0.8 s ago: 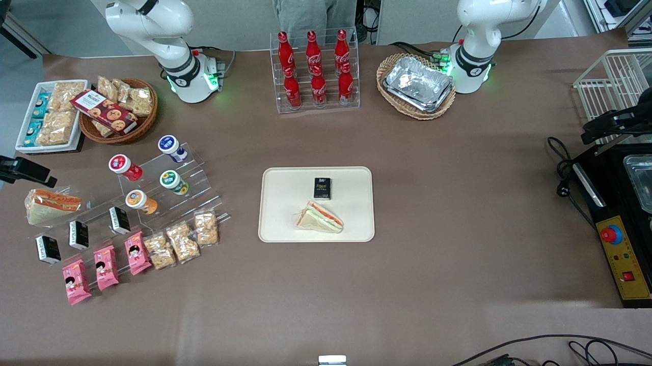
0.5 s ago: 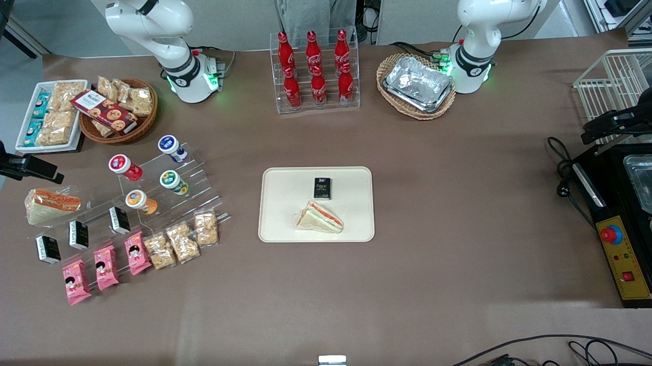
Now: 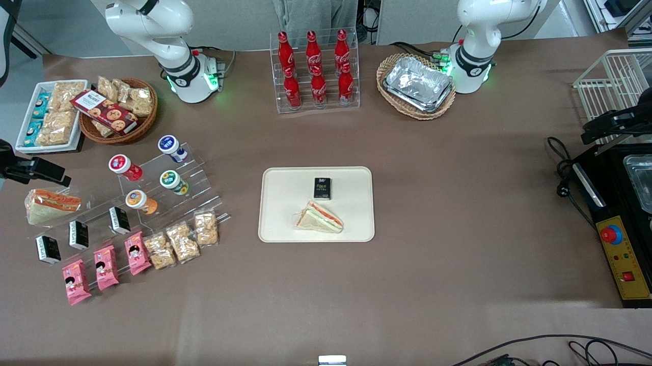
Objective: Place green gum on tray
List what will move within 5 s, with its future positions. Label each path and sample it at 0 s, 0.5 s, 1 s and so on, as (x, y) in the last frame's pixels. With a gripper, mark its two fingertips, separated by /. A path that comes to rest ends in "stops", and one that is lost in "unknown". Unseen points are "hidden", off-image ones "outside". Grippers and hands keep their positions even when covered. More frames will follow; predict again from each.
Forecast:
green gum bottle: (174, 182) (174, 182) (174, 182) (174, 182) (174, 182) (174, 182) (174, 182) (174, 182) (173, 185) (152, 175) (184, 155)
gripper: (32, 180)/(69, 182) (60, 173)/(97, 171) (80, 146)/(117, 142) (112, 148)/(146, 144) (140, 165)/(170, 162) (152, 176)/(180, 174) (158, 184)/(185, 182) (162, 186)/(185, 184) (164, 187)/(182, 185) (140, 176)/(160, 173) (129, 142)/(153, 139)

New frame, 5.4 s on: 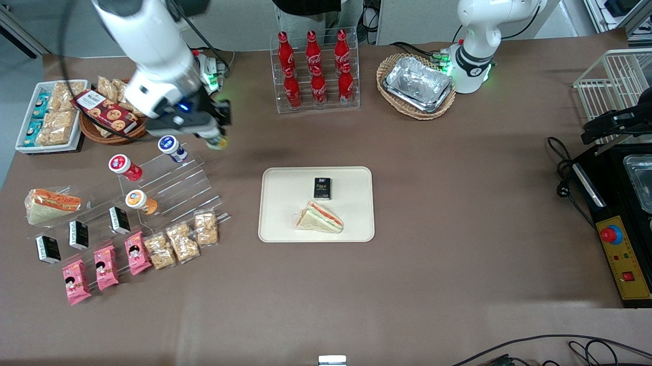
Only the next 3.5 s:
green gum bottle: (214, 137) (247, 159) (277, 178) stops
gripper: (201, 135)/(224, 133) (252, 166)/(271, 164) (270, 179)/(287, 177) (271, 182)/(291, 181) (255, 186)/(282, 186) (212, 172)/(244, 172) (105, 181)/(141, 178) (29, 180)/(67, 179)

